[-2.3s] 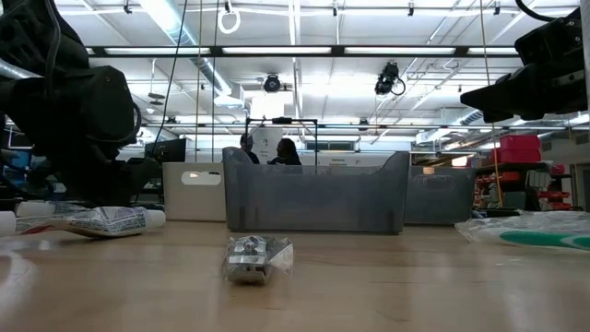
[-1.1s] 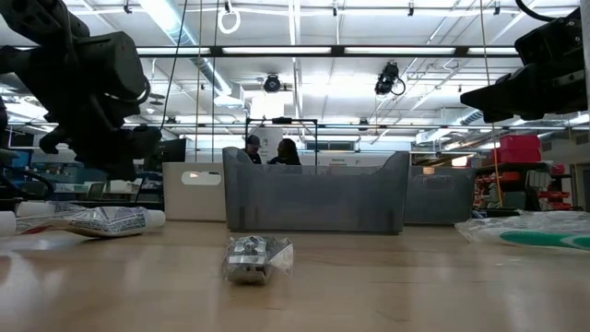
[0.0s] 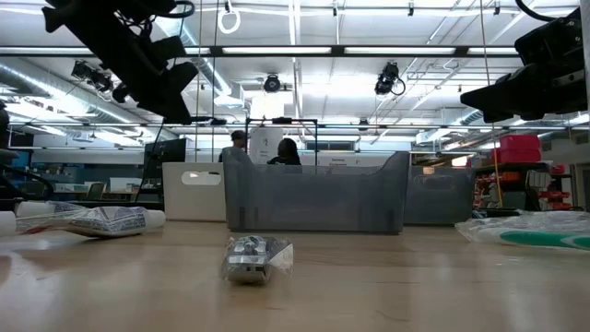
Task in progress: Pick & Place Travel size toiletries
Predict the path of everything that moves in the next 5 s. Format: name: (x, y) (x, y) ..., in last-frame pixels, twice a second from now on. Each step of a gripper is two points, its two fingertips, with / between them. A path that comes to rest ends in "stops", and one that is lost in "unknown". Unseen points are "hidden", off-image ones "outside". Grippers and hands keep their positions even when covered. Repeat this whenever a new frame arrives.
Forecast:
dark razor: (203, 120) (223, 133) (231, 154) hidden hidden hidden hidden hidden hidden hidden hidden
robot's left gripper: (187, 122)/(190, 122) (212, 135)/(215, 134) (216, 158)/(220, 157) (215, 159)/(221, 158) (212, 158)/(223, 156) (214, 131)/(221, 126) (193, 128)/(195, 122) (182, 124)/(182, 117) (156, 112)/(153, 105) (117, 144)/(120, 139) (98, 171)/(109, 168)

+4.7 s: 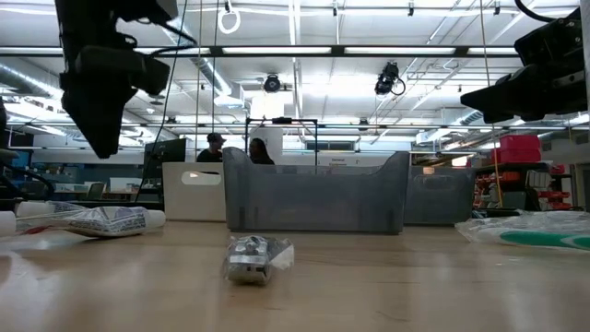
white toothpaste tube: (70, 213) (70, 213) (70, 213) (70, 213) (70, 213) (70, 213) (70, 213) (74, 205) (95, 169) (111, 148) (154, 133)
robot's left gripper: (106, 158)/(113, 155) (98, 173)/(108, 171) (74, 196)/(82, 198) (75, 204)/(82, 207) (73, 215)/(79, 219) (73, 220)/(78, 223) (75, 221)/(77, 222) (76, 220)/(77, 221) (99, 181)/(101, 179) (118, 153)/(119, 148) (171, 141)/(168, 136)

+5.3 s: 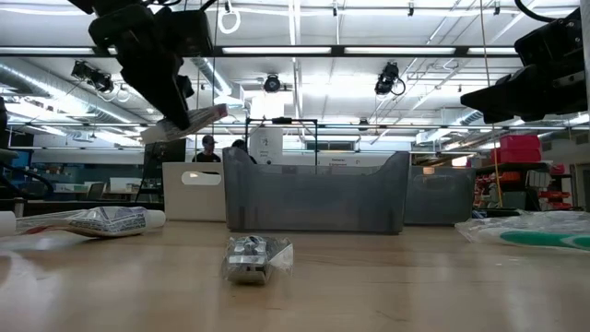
white toothpaste tube: (184, 125) (223, 66) (250, 71) (278, 74) (305, 79) (303, 142) (306, 165) (338, 205) (346, 214) stops
robot's left gripper: (192, 130)/(188, 126) (230, 72)/(228, 67) (241, 75)/(240, 70) (288, 75)/(288, 71) (307, 83)/(308, 80) (307, 151)/(308, 149) (308, 168)/(309, 167) (308, 169)/(311, 165) (300, 150)/(300, 143) (301, 110)/(301, 105) (261, 103)/(261, 102)

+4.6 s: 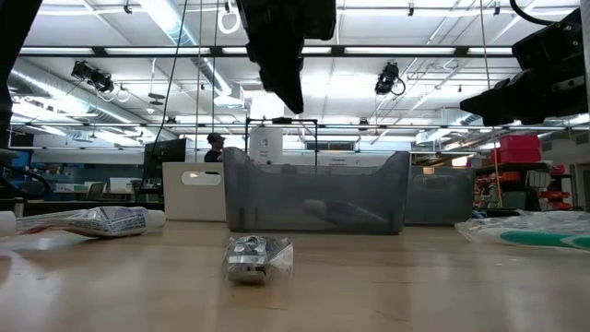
robot's left gripper: (298, 112)/(298, 108) (246, 100)/(246, 100) (177, 96)/(176, 95) (147, 104)/(146, 103) (116, 140)/(115, 139) (105, 157)/(107, 154) (72, 188)/(81, 189) (76, 204)/(85, 206) (77, 211)/(84, 214) (65, 225)/(71, 229) (68, 227)/(71, 230)

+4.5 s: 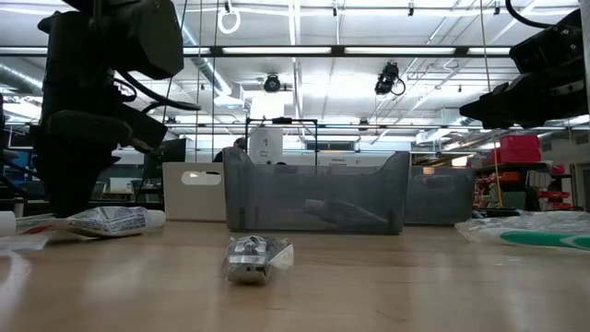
slim plastic-wrapped toiletry: (57, 221) (56, 219) (54, 217) (50, 215) (91, 124) (161, 95) (237, 67) (299, 42) (319, 21) (330, 5) (332, 0)
robot's left gripper: (65, 225)/(71, 229) (68, 227)/(71, 230) (67, 227)/(69, 228) (64, 219)/(64, 219) (115, 132)/(112, 130) (182, 100)/(179, 98) (261, 68)/(261, 65) (308, 40)/(309, 35) (326, 15)/(328, 9) outside outside
robot's right gripper: (462, 113)/(461, 114) (462, 113)/(461, 114) (462, 114)/(461, 114) (462, 113)/(461, 114) (462, 113)/(461, 114) (462, 113)/(461, 114) (460, 112)/(459, 112) (455, 80)/(454, 81) (445, 70)/(444, 71) (414, 37)/(414, 38) (388, 6)/(388, 11)

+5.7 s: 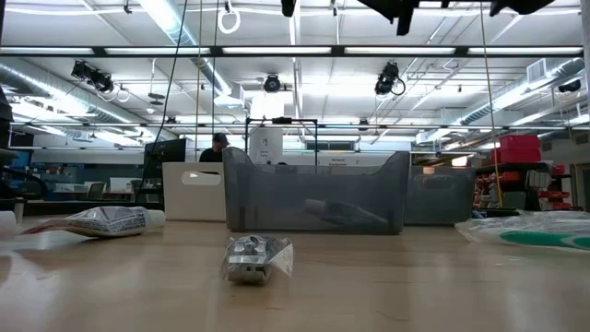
slim plastic-wrapped toiletry: hidden hidden hidden hidden hidden hidden hidden hidden (348, 30) (368, 73) (393, 128)
robot's left gripper: outside outside outside outside outside outside outside outside outside (286, 9)/(286, 8) (285, 11)/(285, 10)
robot's right gripper: outside outside outside outside outside outside outside outside (342, 23)/(342, 29) (383, 84)/(383, 87) (398, 130)/(398, 132)

